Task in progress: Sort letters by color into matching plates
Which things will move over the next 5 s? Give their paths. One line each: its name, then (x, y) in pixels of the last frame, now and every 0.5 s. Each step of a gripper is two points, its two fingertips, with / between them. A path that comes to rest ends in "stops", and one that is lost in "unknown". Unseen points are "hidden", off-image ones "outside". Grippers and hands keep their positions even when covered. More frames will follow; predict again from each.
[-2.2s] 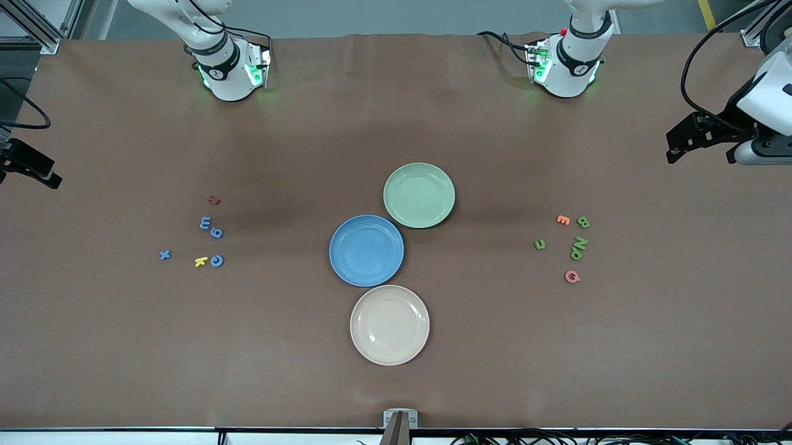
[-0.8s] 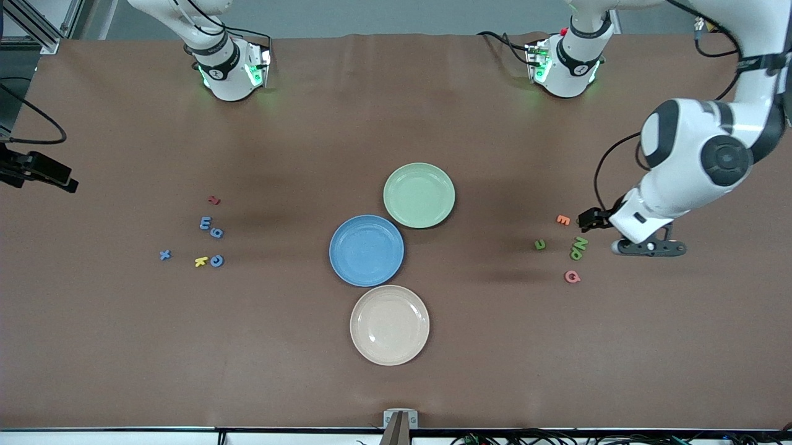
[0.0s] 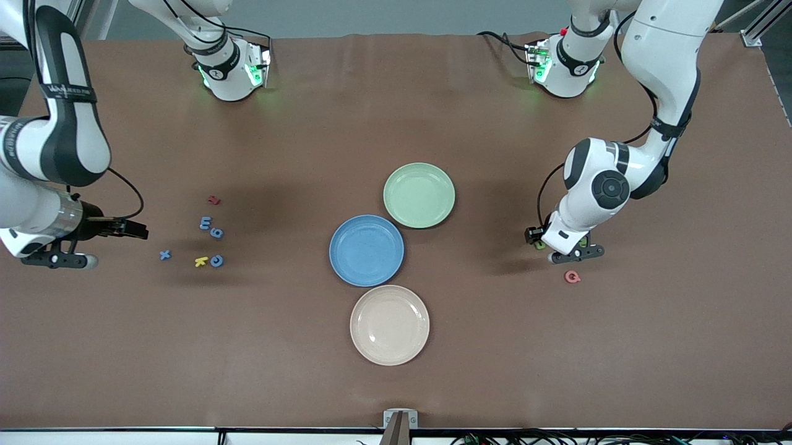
green letter u: (540, 245) (540, 245) hidden hidden hidden hidden hidden hidden (424, 198) stops
robot's left gripper: (531, 242)/(551, 238) (531, 243)/(547, 240) (534, 246)/(546, 244) (536, 246)/(544, 244) (522, 241)/(531, 239) (454, 209)/(462, 206) (417, 195)/(429, 190) (427, 220)/(456, 208) (499, 251)/(530, 243) (564, 251)/(594, 250) (571, 241)/(597, 247)
robot's right gripper: (109, 233)/(146, 235) (129, 236)/(163, 235) (140, 246)/(169, 244) (150, 253)/(172, 251) (154, 255)/(173, 253) (158, 256)/(169, 255) (161, 257)/(170, 256) (163, 243)/(172, 242) (217, 233)/(226, 235) (285, 225)/(294, 229) (336, 227)/(344, 232)

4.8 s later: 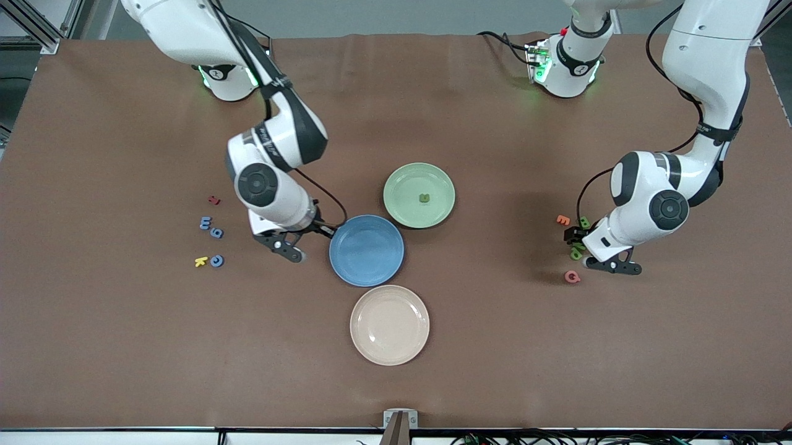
green letter N: (580, 244) (580, 244) hidden hidden hidden hidden hidden hidden hidden (437, 189) (437, 189)
robot's left gripper: (569, 242)/(598, 247) (575, 241)/(597, 247) (573, 242)/(591, 247) (559, 243)/(571, 246) (487, 216)/(499, 218) (431, 195)/(443, 194) (420, 193)/(442, 190) (459, 220)/(491, 212) (536, 243)/(569, 234) (563, 256)/(589, 247) (569, 257)/(589, 251)
robot's right gripper: (318, 226)/(326, 230) (357, 229)/(365, 234) (359, 231)/(368, 236) (342, 222)/(369, 238) (256, 208)/(290, 221) (205, 220)/(238, 222) (168, 230)/(202, 227) (171, 231)/(197, 229) (181, 229)/(204, 227) (186, 224)/(209, 223) (191, 222)/(211, 221)

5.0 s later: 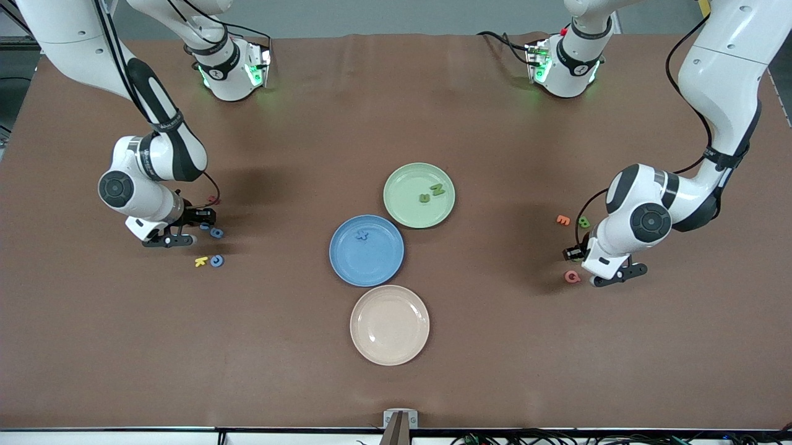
blue letter E: (205, 224) (205, 224) (205, 224) hidden hidden hidden hidden hidden (377, 246) stops
green letter p: (575, 255) hidden hidden hidden hidden hidden (434, 209) stops
robot's left gripper: (569, 257)/(589, 251) (568, 258)/(584, 253) (556, 255)/(566, 253) (481, 228)/(492, 225) (428, 204)/(438, 202) (420, 209)/(441, 203) (475, 242)/(509, 231) (546, 249)/(581, 244) (579, 243)/(610, 243) (574, 229)/(600, 231) (580, 224)/(601, 226)
robot's right gripper: (191, 222)/(211, 221) (198, 222)/(209, 222) (203, 223)/(212, 223) (229, 223)/(239, 224) (306, 223)/(315, 226) (355, 234)/(363, 238) (372, 239)/(380, 243) (366, 238)/(385, 246) (297, 225)/(331, 234) (200, 227)/(234, 229) (195, 230)/(227, 232)

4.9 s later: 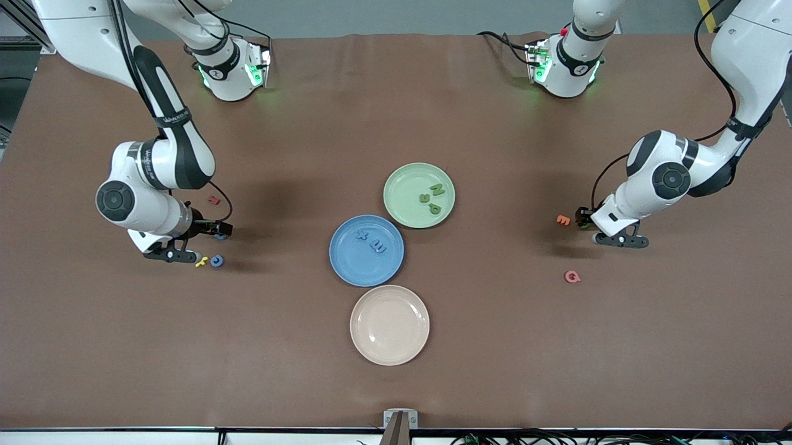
green letter B: hidden (583, 222) (583, 222) (583, 225) hidden hidden hidden hidden (411, 197) stops
robot's left gripper: (580, 224)/(602, 226) (575, 223)/(596, 225) (576, 221)/(591, 223) (578, 222)/(587, 223) (567, 229)/(576, 230) (509, 214)/(519, 214) (433, 193)/(443, 192) (401, 188)/(412, 186) (406, 213)/(437, 203) (481, 266)/(516, 252) (571, 290)/(611, 278)
robot's right gripper: (196, 229)/(228, 232) (193, 230)/(221, 233) (202, 235)/(225, 237) (206, 234)/(227, 236) (210, 235)/(227, 236) (212, 235)/(224, 236) (213, 234)/(224, 235) (226, 234)/(238, 235) (292, 231)/(304, 235) (338, 241)/(349, 246) (341, 249)/(352, 255)

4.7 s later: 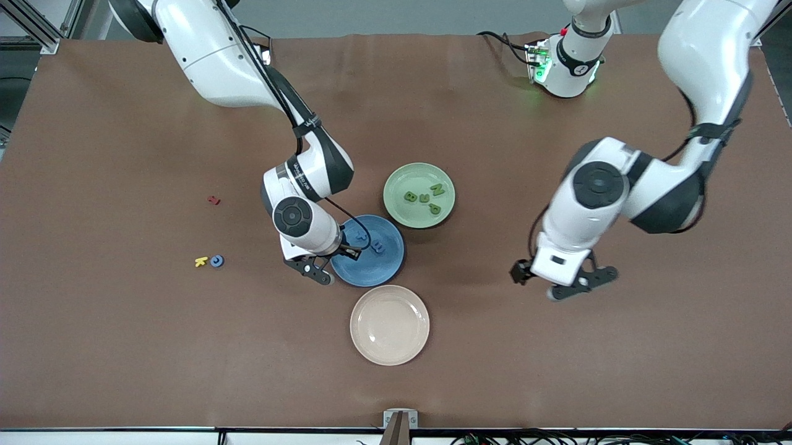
robot's left gripper: (524, 282)/(561, 269) (599, 286)/(643, 275) (637, 263)/(685, 256) (688, 190)/(739, 183) (697, 155)/(748, 149) (685, 153)/(736, 149) (677, 153)/(729, 149) stops
robot's right gripper: (340, 247)/(350, 252) (344, 251)/(355, 256) (329, 241)/(355, 254) (240, 232)/(275, 243) (193, 243)/(228, 248) (190, 255)/(218, 258) (196, 261)/(219, 264) (200, 265)/(222, 267) (203, 264)/(225, 267) (207, 263)/(228, 265) (212, 264)/(226, 265)

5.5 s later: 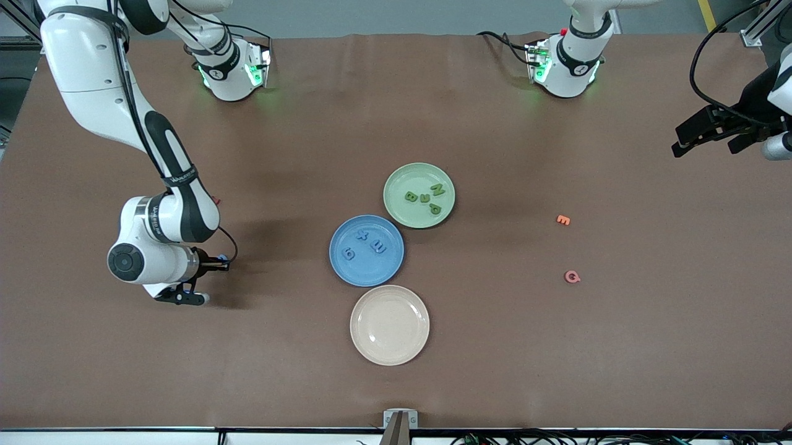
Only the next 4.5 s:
round blue letter G: (222, 260) hidden hidden hidden hidden (359, 269) stops
robot's right gripper: (214, 263)/(226, 264) (246, 259)/(258, 261) (314, 251)/(325, 256) (349, 262)/(360, 267) (357, 265)/(367, 270) (351, 261)/(372, 272) (329, 233)/(361, 248) (214, 181)/(254, 192) (88, 178)/(133, 178) (37, 179)/(85, 177)

